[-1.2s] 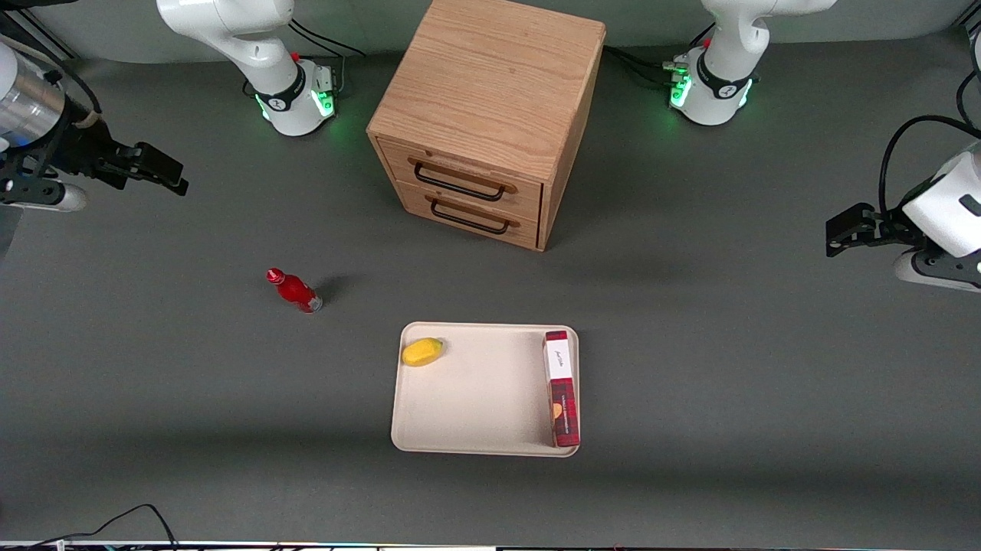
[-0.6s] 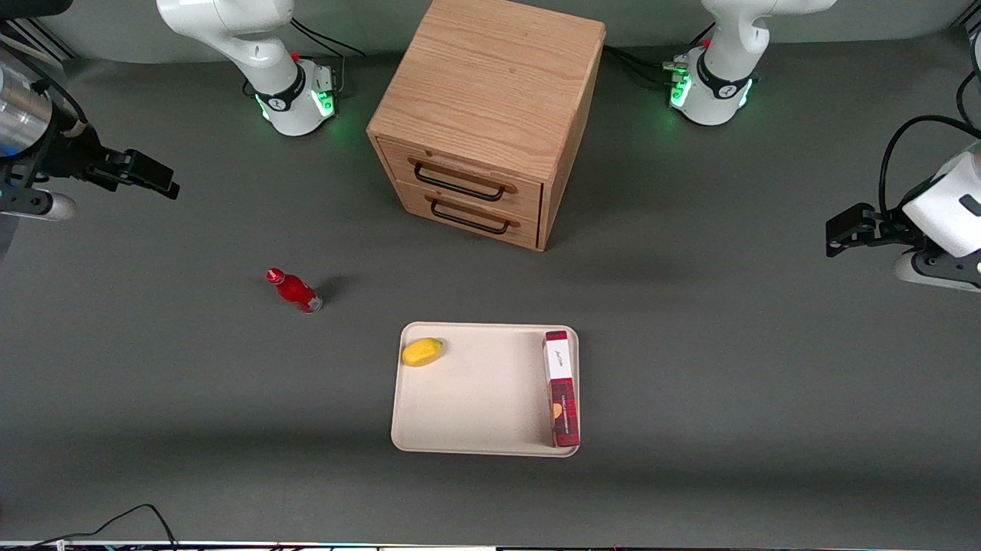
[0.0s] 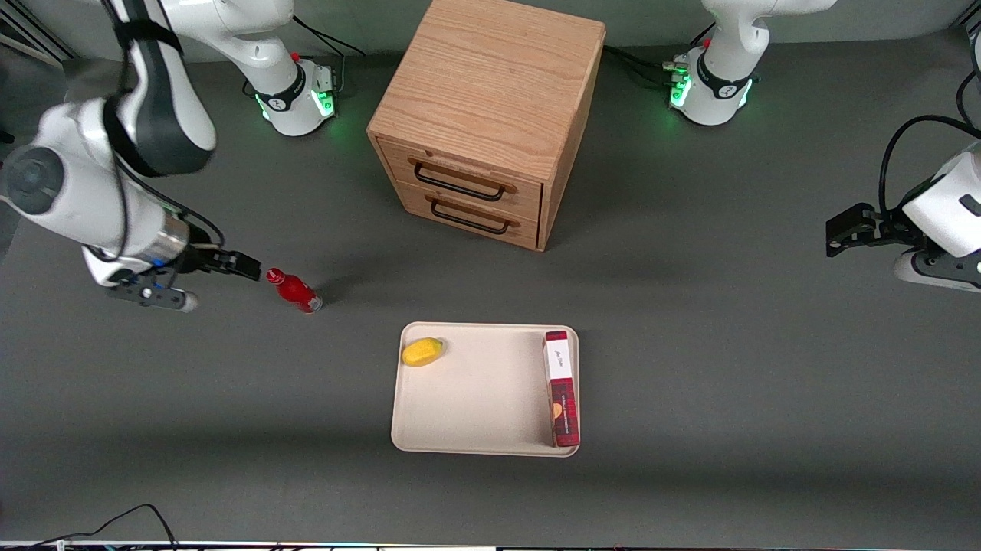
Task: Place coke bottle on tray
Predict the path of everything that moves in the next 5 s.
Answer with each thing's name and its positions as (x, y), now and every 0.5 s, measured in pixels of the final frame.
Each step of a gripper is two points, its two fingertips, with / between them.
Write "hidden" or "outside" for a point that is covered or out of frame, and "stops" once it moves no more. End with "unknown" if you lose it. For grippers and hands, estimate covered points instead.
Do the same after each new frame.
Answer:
red coke bottle: (296, 291) (296, 291) (298, 291) (270, 277) (244, 263) (309, 314) (382, 396) (408, 425) (413, 430) stops
gripper: (214, 268)/(258, 276) (266, 278)/(305, 287) (276, 283)/(296, 287) (260, 272)/(275, 274) (167, 225)/(187, 225) (285, 297)/(304, 303) (350, 398)/(364, 407) (391, 411)/(403, 421) (360, 390)/(395, 414) (212, 262)/(273, 273) (153, 242)/(204, 248)

